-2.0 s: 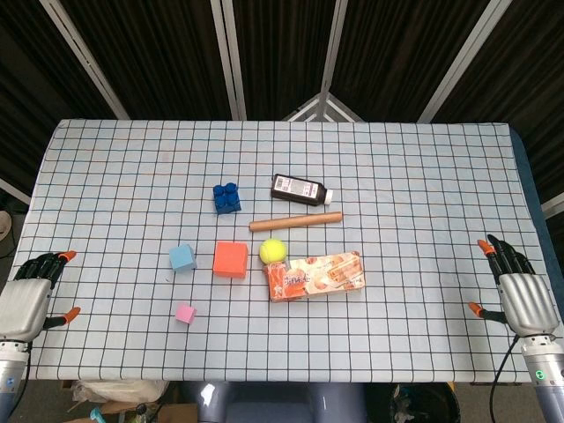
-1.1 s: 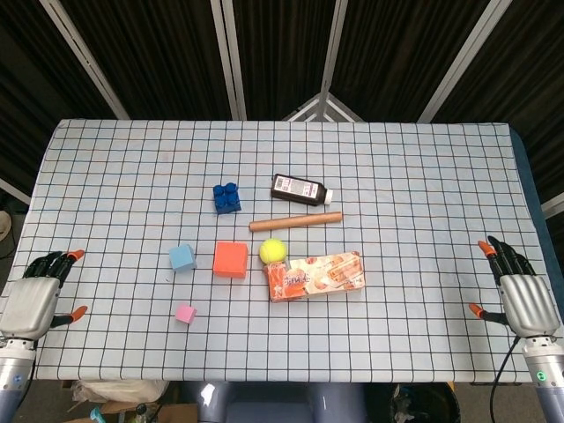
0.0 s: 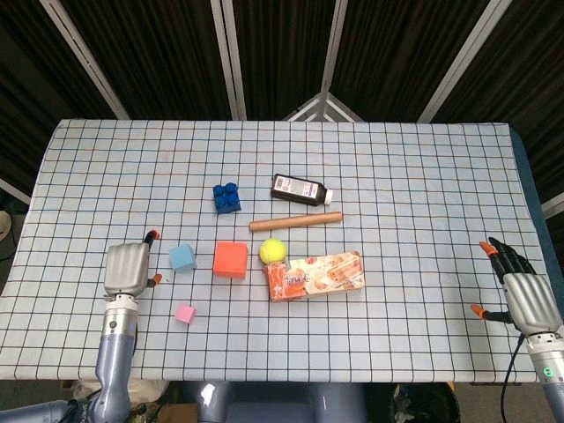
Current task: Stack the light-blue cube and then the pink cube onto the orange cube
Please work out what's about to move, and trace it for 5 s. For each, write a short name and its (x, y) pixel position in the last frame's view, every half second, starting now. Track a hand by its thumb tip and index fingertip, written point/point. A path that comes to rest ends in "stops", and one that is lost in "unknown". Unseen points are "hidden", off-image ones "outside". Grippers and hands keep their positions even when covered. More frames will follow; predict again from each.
left robot hand: (160, 277)/(158, 236) (177, 277)/(177, 240) (182, 274)/(180, 240) (178, 269)/(176, 234) (167, 265)/(167, 230) (174, 275)/(178, 237) (176, 273)/(181, 237) (176, 272)/(182, 240) (175, 270)/(180, 240) (175, 267)/(178, 240) (177, 266)/(181, 239)

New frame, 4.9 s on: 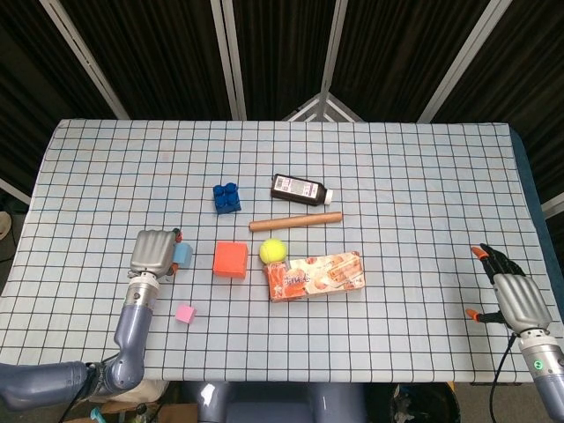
light-blue cube: (180, 255) (190, 250) (211, 251) (221, 252) (226, 252) stops
left robot hand: (175, 266)/(179, 240) (185, 263)/(190, 235) (206, 264)/(212, 235) (216, 265)/(223, 236) (222, 266)/(229, 237) (223, 266)/(230, 237) (226, 267)/(232, 238) stops
right robot hand: (466, 310)/(472, 248) (469, 310)/(476, 247) (473, 309)/(482, 246) (477, 308)/(487, 244) (478, 307)/(490, 243) stops

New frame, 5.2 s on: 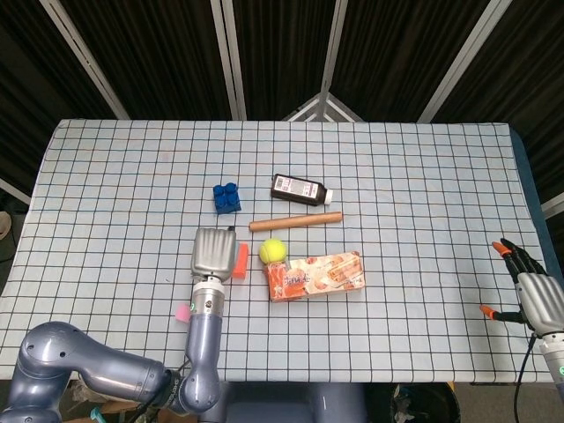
left robot hand: (226, 270)/(232, 236) (220, 274)/(230, 223) (188, 282)/(196, 229) (170, 301)/(180, 256) (174, 319)/(188, 279) (178, 330)/(194, 294) (179, 330)/(194, 298) (178, 327)/(191, 300) (178, 323)/(189, 301) (180, 322)/(191, 301) (178, 316)/(188, 295)

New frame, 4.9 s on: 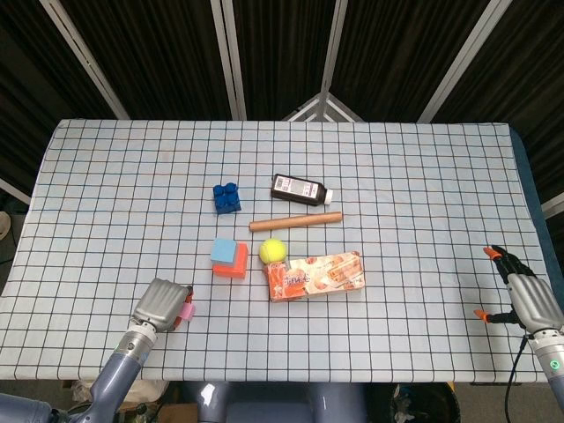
pink cube: (185, 311) (190, 284) (207, 252) (219, 243) (219, 245) stops
left robot hand: (179, 320)/(189, 300) (184, 294)/(193, 271) (202, 262)/(209, 238) (214, 254)/(220, 231) (215, 255)/(221, 232) (217, 258)/(223, 235) (218, 259)/(224, 234) (212, 263)/(220, 229) (197, 269)/(207, 220) (133, 290)/(140, 231) (100, 298)/(102, 241)

